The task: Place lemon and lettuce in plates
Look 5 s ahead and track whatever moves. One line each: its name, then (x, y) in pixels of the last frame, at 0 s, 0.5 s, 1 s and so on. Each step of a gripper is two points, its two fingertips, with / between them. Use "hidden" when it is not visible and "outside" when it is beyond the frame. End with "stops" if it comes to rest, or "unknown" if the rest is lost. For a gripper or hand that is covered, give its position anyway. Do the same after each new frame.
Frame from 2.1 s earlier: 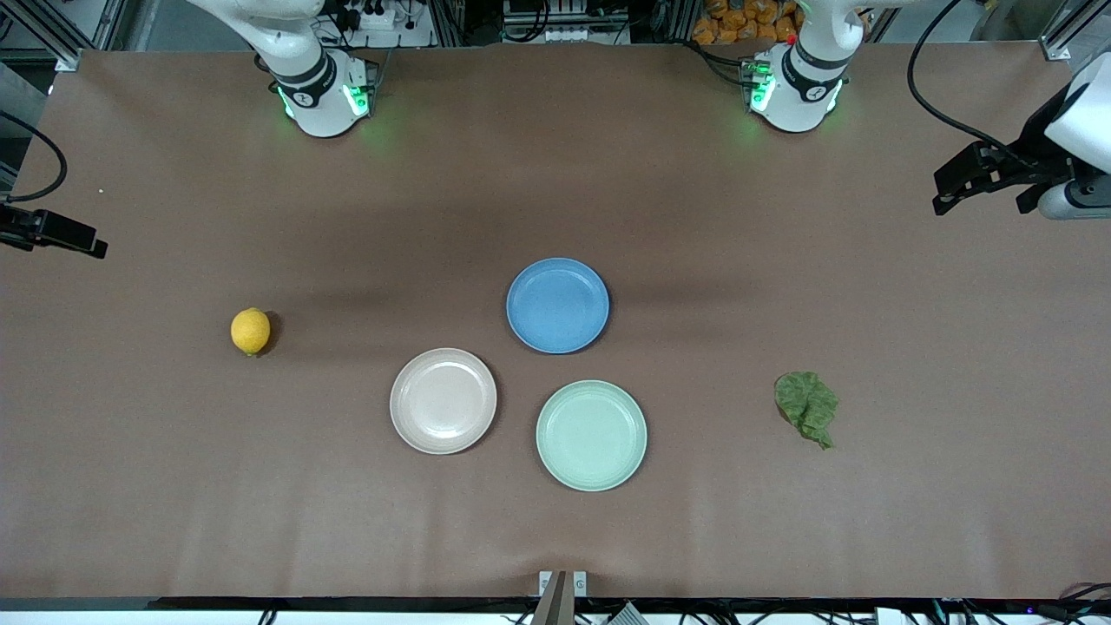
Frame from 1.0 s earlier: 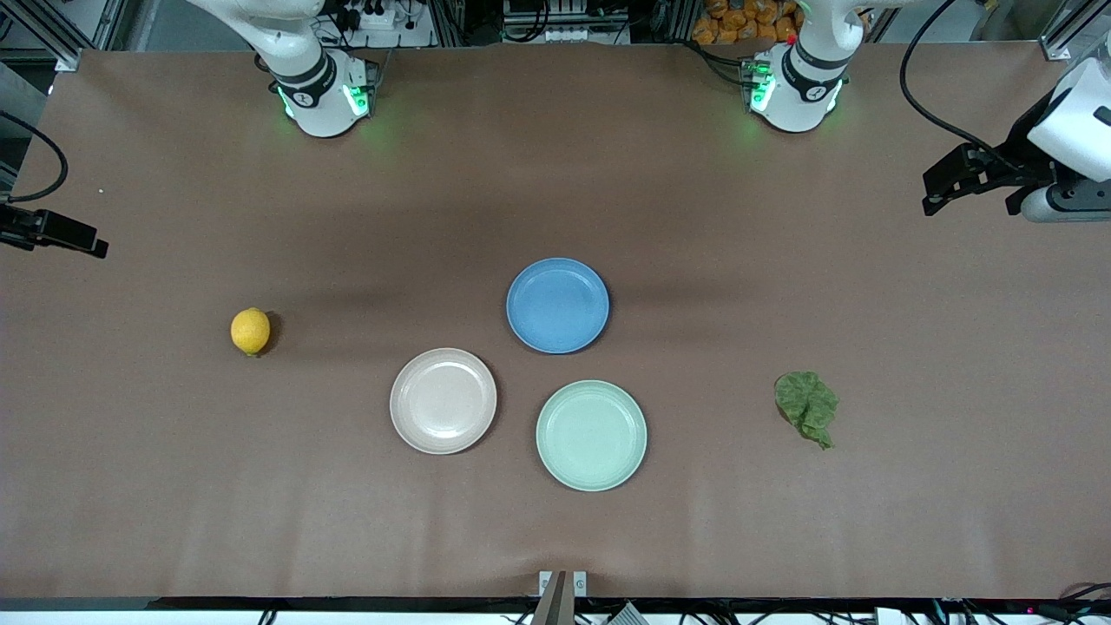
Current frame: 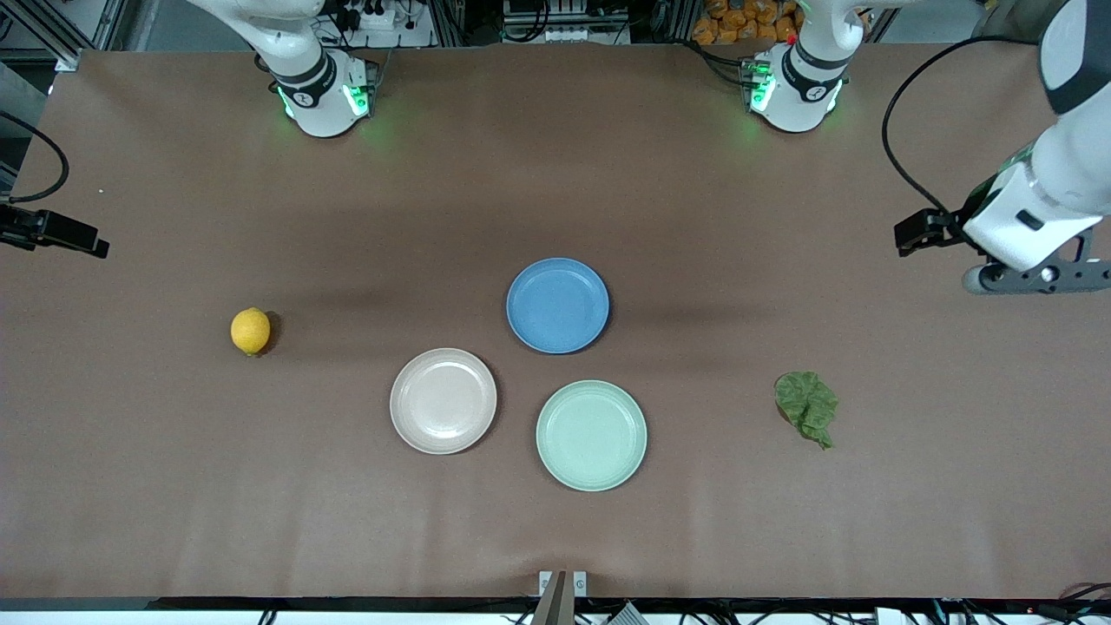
green lettuce leaf: (807, 406) (807, 406) (807, 406) (807, 406) (807, 406) (807, 406) (807, 406) (807, 406) (808, 407) (819, 412) (830, 415)
robot's left gripper: (902, 252)/(973, 250) (875, 284)/(941, 282) (856, 331)/(917, 328) (827, 377)/(880, 375) (812, 392)/(863, 388) (801, 408)/(850, 405) (787, 413)/(834, 411) (792, 412)/(835, 410) (797, 413)/(822, 412) (817, 420)/(818, 420) (834, 422)/(835, 422)
robot's right gripper: (39, 244)/(104, 250) (40, 244)/(105, 250) (41, 243)/(106, 250) (42, 243)/(107, 250) (42, 243)/(107, 249) (42, 242)/(107, 249) (43, 242)/(108, 249) (53, 251)/(117, 257) (108, 282)/(164, 288) (159, 297)/(209, 302) (186, 312)/(233, 317)

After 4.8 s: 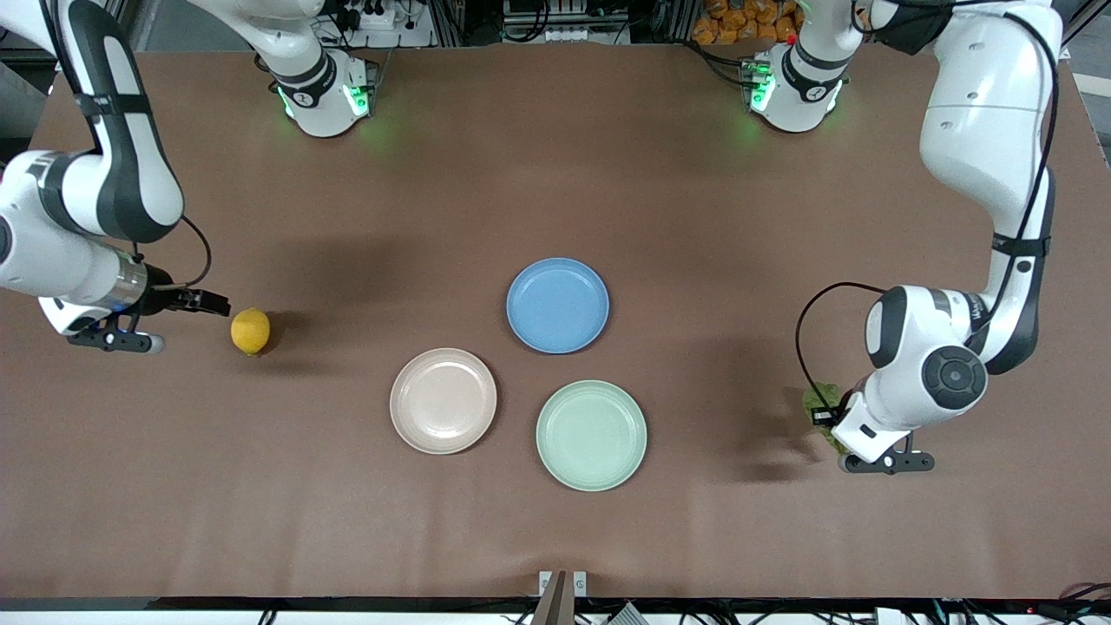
yellow lemon: (250, 330) (250, 330) (250, 330) (250, 330) (250, 330) (249, 330) (251, 338) (263, 364) (290, 383) (350, 387) (399, 387)
green lettuce leaf: (833, 418) (824, 408) (792, 391) (741, 370) (673, 356) (624, 377) (612, 394) (610, 399) stops
robot's left gripper: (830, 424)/(831, 424) (826, 417)/(828, 417) (801, 405)/(802, 405) (758, 390)/(759, 390) (667, 355)/(668, 355) (617, 375)/(618, 375) (614, 399)/(616, 399) (613, 404)/(614, 405) (599, 403)/(616, 412) (599, 391)/(644, 413) (689, 393)/(743, 411)
robot's right gripper: (178, 305)/(225, 310) (206, 320)/(250, 325) (222, 328)/(265, 332) (235, 331)/(276, 336) (237, 333)/(278, 337) (247, 335)/(273, 338) (242, 336)/(268, 339) (255, 361)/(283, 361) (283, 397)/(314, 395) (344, 404)/(373, 402) (396, 392)/(425, 392)

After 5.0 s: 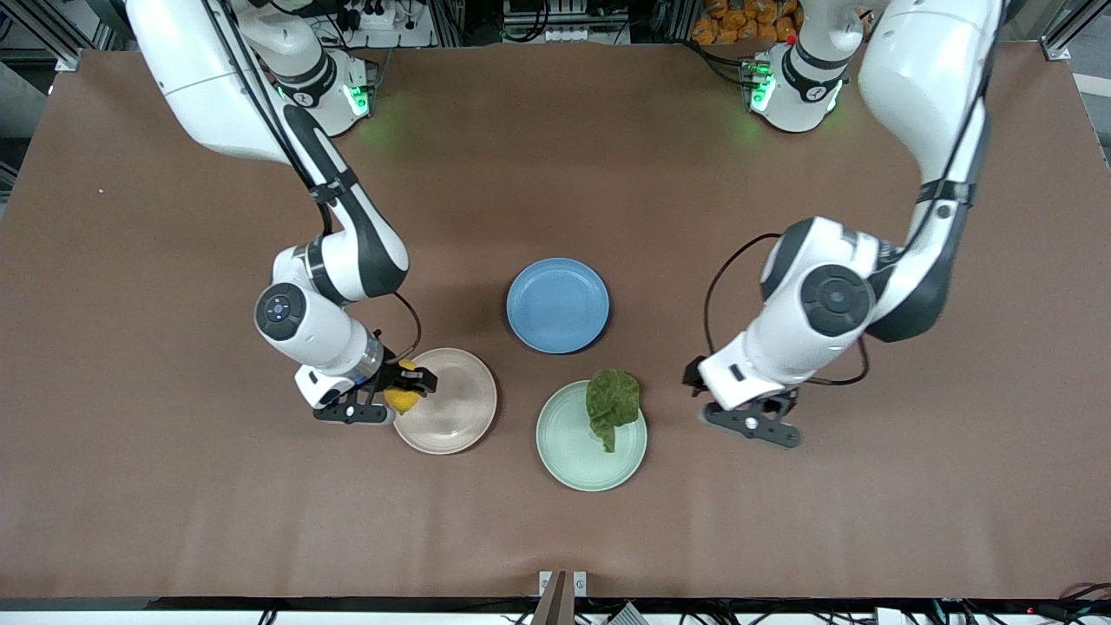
yellow lemon: (401, 387) (428, 389) (441, 391) (444, 392) stops
robot's left gripper: (694, 393)/(749, 410) (776, 386)/(837, 397) (847, 359)/(914, 364) (899, 326)/(971, 326) (896, 318)/(969, 318) (931, 283)/(1005, 280) (936, 245)/(1012, 245) (940, 236)/(1014, 233) (975, 234)/(1050, 229) (987, 206)/(1065, 199) (961, 229)/(1032, 224)
robot's right gripper: (398, 392)/(427, 392) (425, 393)/(453, 395) (437, 395)/(463, 397) (428, 393)/(469, 397) (419, 396)/(462, 401) (375, 393)/(420, 403) (323, 390)/(369, 399) (250, 388)/(297, 393) (202, 379)/(252, 381) (128, 351)/(182, 354) (119, 294)/(176, 294)

